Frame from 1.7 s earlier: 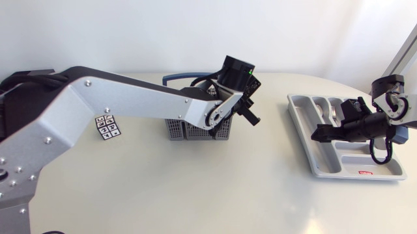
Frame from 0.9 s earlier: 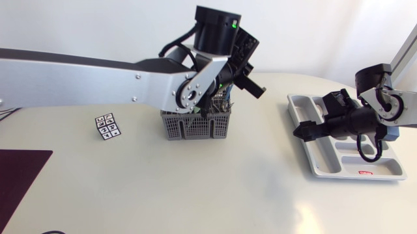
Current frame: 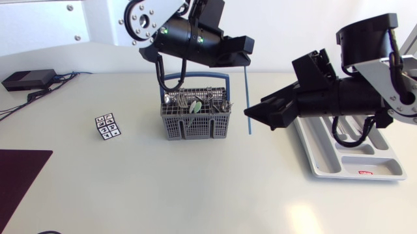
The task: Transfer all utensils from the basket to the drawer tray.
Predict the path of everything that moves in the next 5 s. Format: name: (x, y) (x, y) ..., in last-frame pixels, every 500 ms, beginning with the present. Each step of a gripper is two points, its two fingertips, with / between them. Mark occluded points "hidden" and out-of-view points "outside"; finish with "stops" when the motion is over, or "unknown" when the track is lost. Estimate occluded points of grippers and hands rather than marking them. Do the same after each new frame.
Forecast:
thin blue utensil: (248, 98) (248, 99) (260, 105) (289, 122) (318, 139) (320, 146) (315, 150) stops
metal fork: (184, 113) (184, 113) (184, 113) (184, 113) (184, 113) (184, 113) (184, 113) (184, 113) (184, 113) (185, 109) (186, 101)
robot's left gripper: (251, 60)/(251, 60) (251, 62)/(251, 61) (241, 52)/(257, 48) (167, 30)/(191, 27) (134, 73)/(155, 75) (148, 82)/(165, 93) (168, 86)/(178, 106) (179, 93)/(185, 109) (187, 96)/(189, 100) (193, 93)/(193, 93) (193, 86)/(193, 86)
robot's right gripper: (243, 114)/(261, 103) (244, 104)/(248, 102) (245, 115)/(245, 115) (303, 130)/(304, 130) (322, 141)/(323, 141) (305, 140)/(328, 137) (270, 133)/(293, 125) (249, 135)/(270, 125) (242, 137)/(263, 126) (209, 128)/(229, 113) (196, 129)/(216, 114)

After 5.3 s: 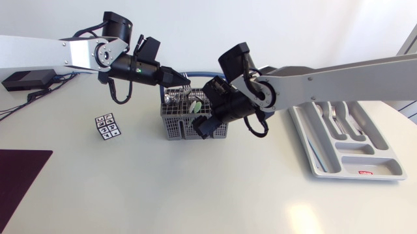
metal fork: (184, 97) (184, 90) (184, 84) (188, 96) (187, 85) (185, 74) (195, 92) (215, 130) (223, 149) (225, 145) (239, 142)
robot's left gripper: (191, 81)/(191, 81) (189, 72)/(189, 72) (188, 66)/(188, 66) (192, 77)/(192, 77) (190, 66)/(190, 66) (180, 40)/(180, 40) (197, 73)/(197, 73) (223, 113)/(223, 113) (231, 129)/(231, 129) (232, 128)/(233, 129) (236, 98)/(242, 110)
robot's right gripper: (193, 130)/(213, 115) (192, 130)/(212, 115) (192, 130)/(211, 115) (192, 131)/(211, 116) (192, 133)/(212, 118) (191, 133)/(211, 118) (207, 131)/(226, 112) (218, 162)/(231, 135) (219, 157)/(227, 137) (221, 150)/(222, 149) (228, 155)/(228, 155)

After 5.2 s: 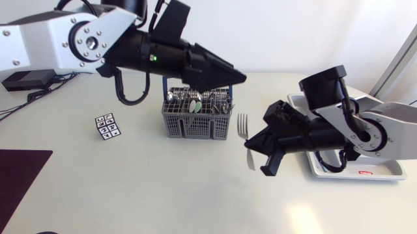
metal fork: (246, 141) (329, 96) (354, 105) (345, 112) (342, 116) (339, 119) stops
small metal spoon: (227, 114) (227, 114) (227, 114) (227, 114) (227, 114) (227, 114) (229, 115) (232, 116) (235, 117) stops
robot's left gripper: (234, 65)/(249, 78) (197, 56)/(219, 70) (181, 70)/(202, 85) (172, 80)/(192, 95) (143, 78)/(164, 90) (130, 103)/(149, 110) (153, 103)/(165, 106) (164, 114)/(173, 117) (161, 121)/(171, 125) (158, 106)/(168, 107) (162, 104)/(171, 104)
robot's right gripper: (246, 146)/(246, 146) (327, 104)/(327, 104) (355, 106)/(355, 106) (346, 116)/(350, 115) (312, 95)/(337, 91) (257, 109)/(278, 103) (237, 110)/(245, 110) (235, 119)/(236, 119) (243, 127)/(243, 127) (247, 101)/(248, 101) (231, 95)/(232, 95)

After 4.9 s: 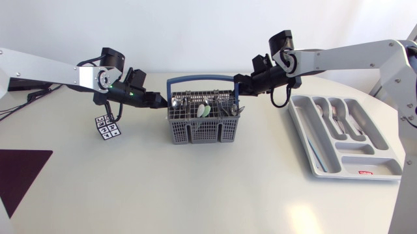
gray cutlery basket with blue handle: (203, 114) (201, 123) (199, 136) (199, 141) stops
small metal spoon: (206, 110) (204, 119) (202, 131) (202, 137) (201, 137) (199, 138) (199, 138) hidden hidden hidden hidden
small metal spoon: (235, 118) (232, 128) (234, 142) (235, 148) (233, 150) stops
robot's left gripper: (162, 103)/(171, 104) (161, 110)/(170, 111) (155, 123)/(165, 125) (151, 124)/(162, 127) (130, 103)/(144, 110) (140, 117)/(153, 132) (185, 121)/(193, 150) (216, 134)/(212, 161) (223, 137)/(219, 152) (223, 142)/(222, 145) (223, 137)/(223, 138)
robot's right gripper: (232, 94)/(233, 94) (230, 104)/(231, 104) (230, 116)/(231, 116) (233, 117)/(237, 117) (240, 121)/(258, 117) (251, 140)/(269, 130) (249, 163)/(265, 145) (250, 175)/(265, 155) (250, 178)/(264, 157) (252, 181)/(266, 160) (253, 185)/(266, 164)

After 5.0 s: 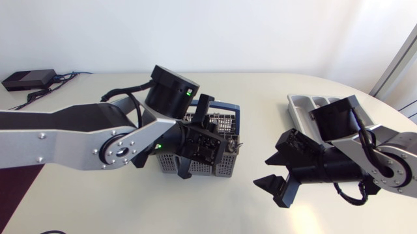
small metal spoon: hidden hidden hidden (251, 130) (266, 130) (266, 130) (270, 136) (292, 150) (340, 147) (357, 158) (365, 172)
robot's left gripper: (223, 137)/(223, 138) (219, 120)/(219, 120) (222, 106)/(222, 107) (244, 106)/(245, 107) (257, 113)/(257, 113) (256, 113)/(257, 113) (260, 107)/(267, 113) (245, 72)/(271, 92) (230, 80)/(256, 109) (234, 106)/(256, 137) (231, 122)/(249, 152)
robot's right gripper: (253, 185)/(266, 164) (254, 183)/(267, 161) (258, 175)/(273, 151) (259, 150)/(281, 126) (256, 131)/(271, 117) (261, 125)/(263, 124) (261, 133)/(261, 133) (283, 151)/(284, 151) (331, 148)/(331, 148) (358, 164)/(358, 164) (366, 170)/(366, 162)

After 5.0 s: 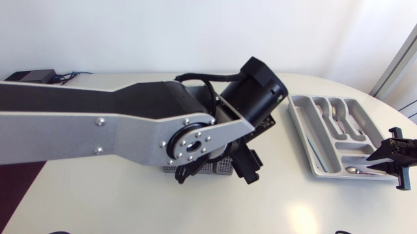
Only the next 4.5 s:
small metal spoon: hidden hidden hidden hidden hidden hidden (262, 115) (262, 116) (261, 119) (273, 130)
robot's left gripper: (231, 122)/(249, 152) (237, 137)/(246, 158) (240, 141)/(243, 149) (242, 139)/(242, 139) (245, 116)/(245, 116) (253, 87)/(253, 87) (253, 88)/(253, 88) (254, 90)/(255, 90) (253, 92)/(256, 93) (239, 51)/(261, 58)
robot's right gripper: (366, 170)/(366, 162) (366, 161)/(368, 147) (362, 163)/(365, 148) (353, 166)/(356, 148) (339, 162)/(344, 143) (299, 136)/(310, 115) (259, 121)/(273, 106) (252, 116)/(257, 111) (253, 115)/(254, 115) (261, 130)/(261, 130)

